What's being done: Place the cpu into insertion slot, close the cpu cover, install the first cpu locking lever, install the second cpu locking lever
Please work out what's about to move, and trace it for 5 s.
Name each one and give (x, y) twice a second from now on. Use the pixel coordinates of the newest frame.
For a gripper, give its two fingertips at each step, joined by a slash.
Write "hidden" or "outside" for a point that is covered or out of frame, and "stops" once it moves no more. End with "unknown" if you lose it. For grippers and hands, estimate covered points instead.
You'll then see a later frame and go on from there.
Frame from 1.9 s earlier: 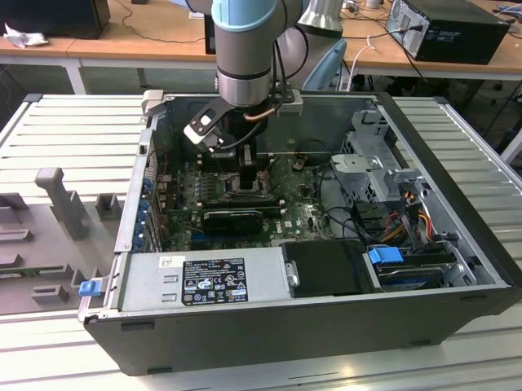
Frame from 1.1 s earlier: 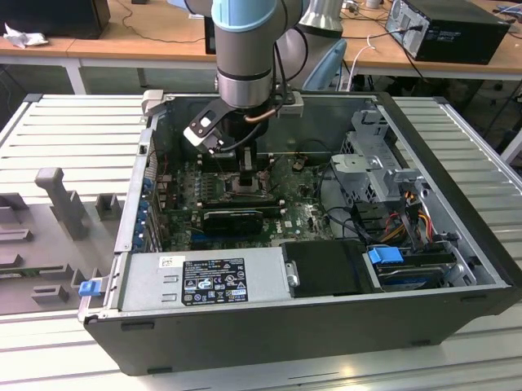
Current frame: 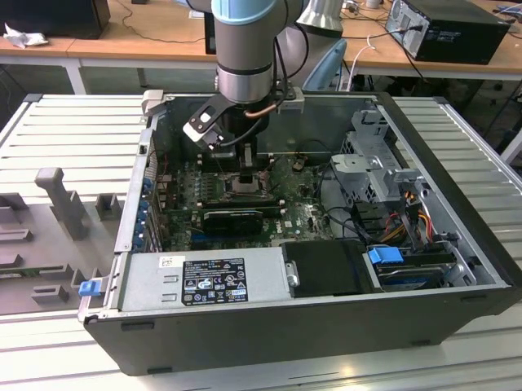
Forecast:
gripper: (246, 184)/(246, 183) (249, 184)/(249, 183) (250, 183)/(250, 183) (251, 179)/(251, 179) (251, 176)/(251, 175) (253, 175)/(253, 174) (254, 174)/(254, 173) (255, 173)/(255, 173) (256, 171)/(256, 171) stops

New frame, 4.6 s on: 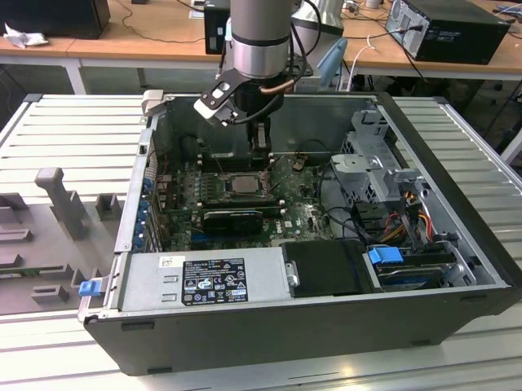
gripper: (256, 169)/(256, 168) (258, 168)/(258, 168) (259, 167)/(259, 166) (260, 164)/(260, 164) (262, 164)/(262, 164) (264, 164)/(264, 164) (267, 164)/(267, 164) (270, 164)/(270, 164) (272, 164)/(272, 164) (274, 164)/(274, 164) (276, 164)/(276, 164)

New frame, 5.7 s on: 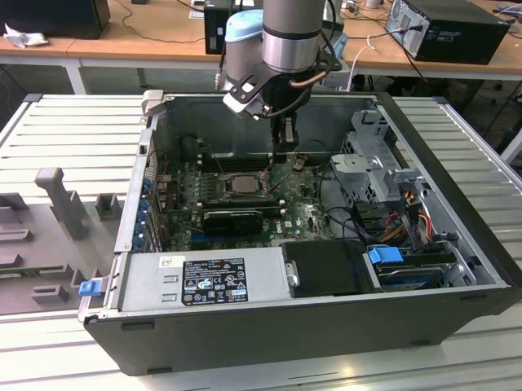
gripper: (278, 164)/(278, 164) (280, 164)/(280, 164) (282, 164)/(282, 164) (284, 164)/(284, 164) (288, 164)/(288, 163) (291, 160)/(291, 159) (295, 159)/(295, 158) (298, 158)/(298, 158) (300, 158)/(300, 158) stops

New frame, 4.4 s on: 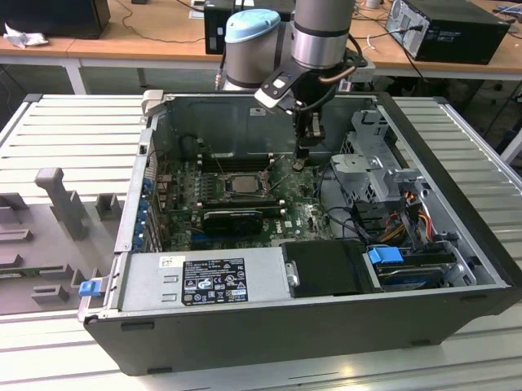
gripper: (301, 158)/(301, 158) (303, 159)/(303, 158) (305, 160)/(305, 159) (304, 164)/(304, 164) (302, 167)/(302, 167) (297, 168)/(297, 168) (295, 168)/(295, 168) (293, 169)/(293, 169) stops

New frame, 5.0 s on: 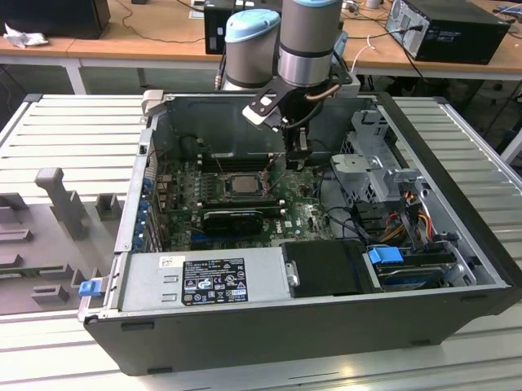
metal CPU socket cover: (276, 172) (275, 171) (274, 171) (273, 170) (272, 170) (271, 170) (270, 169) (268, 169) (263, 169) (256, 170) (248, 179)
gripper: (290, 170)/(290, 170) (289, 170)/(289, 170) (288, 171)/(288, 170) (286, 171)/(286, 171) (285, 171)/(285, 171) (283, 172)/(283, 172) (282, 172)/(282, 172) (278, 173)/(278, 173) (275, 173)/(275, 173) (272, 173)/(272, 173) (269, 174)/(269, 173)

